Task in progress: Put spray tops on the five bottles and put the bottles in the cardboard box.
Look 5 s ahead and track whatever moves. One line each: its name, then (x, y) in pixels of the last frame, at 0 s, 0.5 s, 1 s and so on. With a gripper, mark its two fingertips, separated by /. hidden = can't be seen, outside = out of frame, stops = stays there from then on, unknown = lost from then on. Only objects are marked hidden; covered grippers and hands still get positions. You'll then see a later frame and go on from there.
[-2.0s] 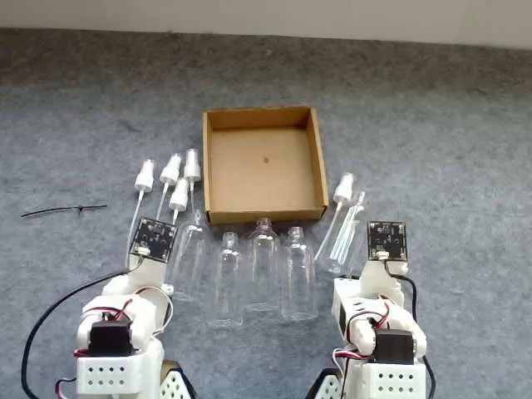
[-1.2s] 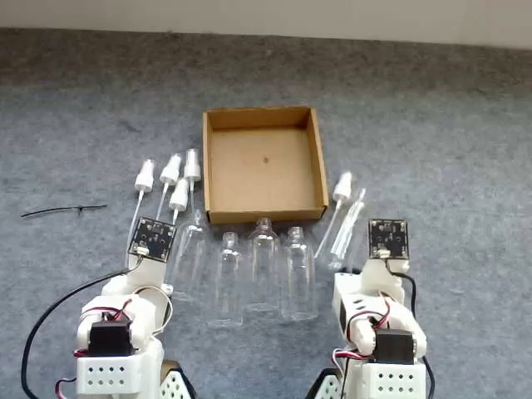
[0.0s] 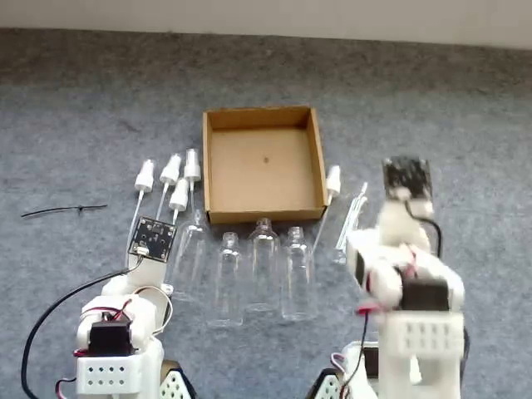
clear plastic bottle: (352, 227) (355, 228) (364, 230) (378, 234) (385, 235) (384, 234) (390, 233) (402, 233) hidden hidden hidden
left gripper: (141, 270)/(148, 272) (141, 270)/(148, 272) (141, 270)/(148, 272) (141, 270)/(148, 272) (141, 270)/(148, 272) (141, 270)/(148, 272) (135, 266)/(142, 268) (125, 259)/(132, 262) stops
right gripper: (372, 233)/(382, 232) (342, 216)/(371, 214) (344, 237)/(378, 233) (361, 248)/(393, 242) (368, 247)/(399, 241) (367, 246)/(399, 239) (374, 244)/(406, 239) (385, 239)/(417, 236) (405, 239)/(435, 237) (408, 240)/(437, 237) (406, 251)/(436, 245)

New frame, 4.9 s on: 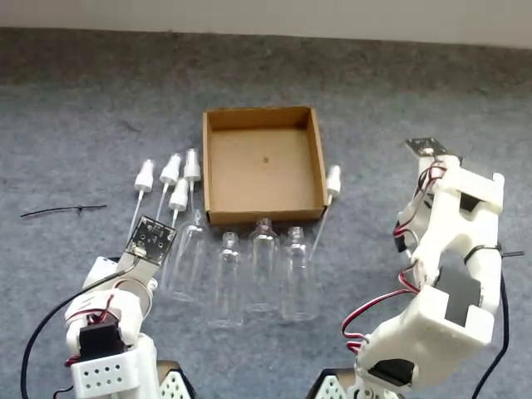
clear plastic bottle: hidden hidden hidden hidden hidden (357, 230) (326, 222) (295, 213) (276, 214) (275, 229) (275, 229)
white spray top: (139, 201) (139, 201) (139, 201) (139, 201) (139, 201) (139, 201) (142, 176) (146, 150) (188, 126) (288, 104) (293, 115)
left gripper: (126, 257)/(134, 260) (126, 257)/(134, 260) (121, 244)/(131, 249) (125, 220)/(140, 225) (129, 195)/(150, 201) (133, 170)/(159, 177) (137, 135)/(164, 142) (141, 99)/(170, 107) (187, 70)/(217, 79) (296, 48)/(328, 62) (308, 58)/(337, 73)
right gripper: (407, 250)/(436, 244) (406, 254)/(436, 248) (402, 252)/(432, 248) (381, 247)/(413, 242) (360, 242)/(393, 237) (339, 237)/(373, 231) (307, 224)/(343, 215) (275, 211)/(312, 200) (255, 208)/(292, 194) (252, 221)/(290, 203) (252, 221)/(290, 203)

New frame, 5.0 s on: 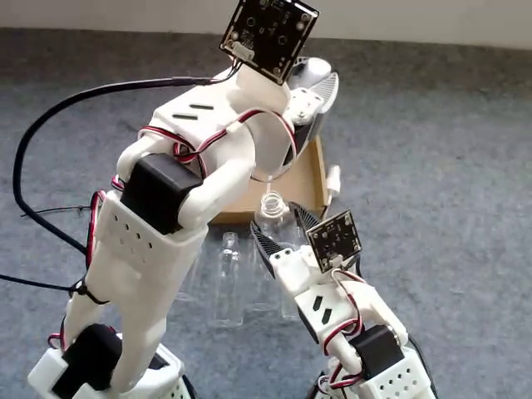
clear plastic bottle: (275, 229) (283, 231) (287, 232) (287, 233) (289, 218) (293, 201) (271, 173) (243, 143) (220, 118) stops
white spray top: (293, 115) (291, 173) (292, 200) (285, 194) (287, 180) (292, 166) (270, 142) (241, 115) (217, 92) stops
left gripper: (308, 58)/(337, 73) (299, 133)/(321, 144) (280, 171)/(303, 180) (267, 160)/(295, 168) (212, 163)/(242, 171) (146, 173)/(178, 180) (128, 182)/(160, 189) (122, 192)/(152, 198) (116, 199)/(146, 204) stops
right gripper: (252, 221)/(290, 203) (257, 218)/(296, 201) (260, 219)/(300, 201) (259, 216)/(299, 200) (262, 201)/(303, 186) (268, 182)/(307, 167) (248, 157)/(285, 143) (222, 130)/(256, 118) (200, 106)/(232, 96) stops

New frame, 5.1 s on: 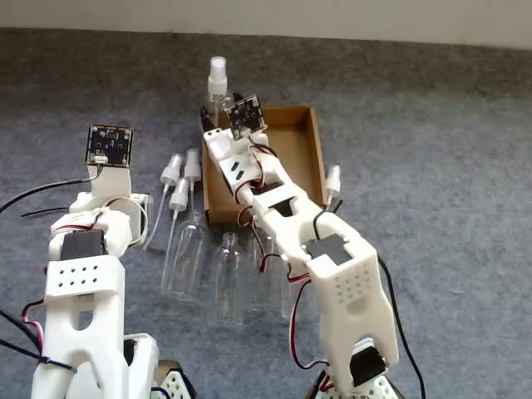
clear plastic bottle: (298, 275) (298, 275) (298, 275) (298, 275) (298, 275) (305, 275) (316, 274) (345, 268) (378, 262) (398, 258) (400, 257)
left gripper: (116, 199)/(146, 204) (116, 199)/(146, 204) (116, 199)/(146, 204) (116, 199)/(146, 204) (116, 199)/(146, 204) (116, 199)/(146, 204) (116, 199)/(146, 204) (127, 186)/(155, 192) (141, 168)/(167, 176) (154, 161)/(177, 169) (157, 168)/(174, 173)
right gripper: (202, 107)/(235, 94) (207, 108)/(244, 98) (210, 107)/(248, 99) (228, 147)/(265, 137) (260, 218)/(295, 207) (284, 257)/(318, 247) (300, 264)/(331, 256) (329, 258)/(360, 250) (363, 249)/(393, 241) (384, 243)/(413, 236) (386, 242)/(415, 235)

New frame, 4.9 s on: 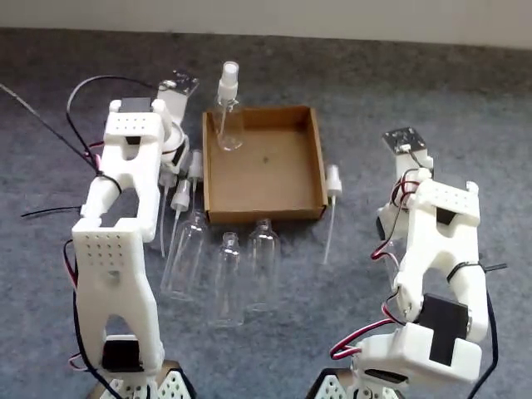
clear plastic bottle: (399, 258) (402, 256) (400, 257) (399, 256) (340, 195) (262, 177) (257, 188) hidden (104, 218) (100, 220) (100, 220)
white spray top: (165, 196) (127, 185) (112, 173) (96, 166) (126, 170) (170, 132) (221, 71) (224, 82) (104, 112) hidden hidden
left gripper: (165, 170)/(182, 175) (125, 160)/(141, 165) (109, 151)/(124, 156) (97, 130)/(114, 135) (126, 121)/(151, 126) (157, 74)/(190, 81) (208, 18)/(243, 23) (214, 30)/(248, 37) (67, 78)/(98, 81) (15, 158)/(35, 162) (14, 160)/(34, 164)
right gripper: (385, 243)/(415, 235) (388, 239)/(418, 233) (386, 241)/(416, 234) (386, 240)/(416, 235) (325, 184)/(359, 177) (242, 171)/(279, 159) (244, 186)/(271, 171) (257, 197)/(265, 193) (274, 206)/(282, 203) (299, 223)/(312, 217) (254, 268)/(278, 254)

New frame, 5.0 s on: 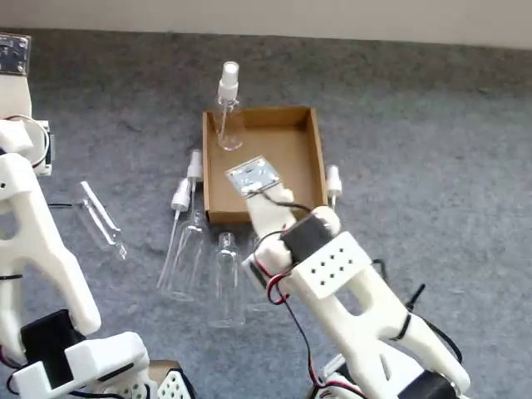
clear plastic bottle: (263, 266) (263, 266) (272, 261) (309, 267) (419, 244) (437, 241) hidden hidden hidden hidden (300, 206)
white spray top: hidden hidden (30, 190) (30, 190) (31, 189) (36, 188) (37, 189) (37, 190) (42, 190) (89, 172) (189, 121)
left gripper: (14, 160)/(34, 164) (14, 160)/(34, 164) (17, 160)/(37, 165) (17, 160)/(37, 165) (18, 160)/(38, 164) (25, 158)/(45, 162) (26, 159)/(46, 163) (27, 160)/(47, 164) (33, 160)/(53, 164) (82, 134)/(104, 138) (185, 72)/(213, 78)
right gripper: (254, 268)/(278, 254) (243, 273)/(275, 256) (254, 275)/(287, 264) (299, 285)/(327, 274) (404, 257)/(436, 259) (422, 255)/(451, 257) (424, 244)/(453, 245) (426, 232)/(454, 233) (428, 211)/(457, 212) (381, 184)/(414, 184) (276, 182)/(314, 171)

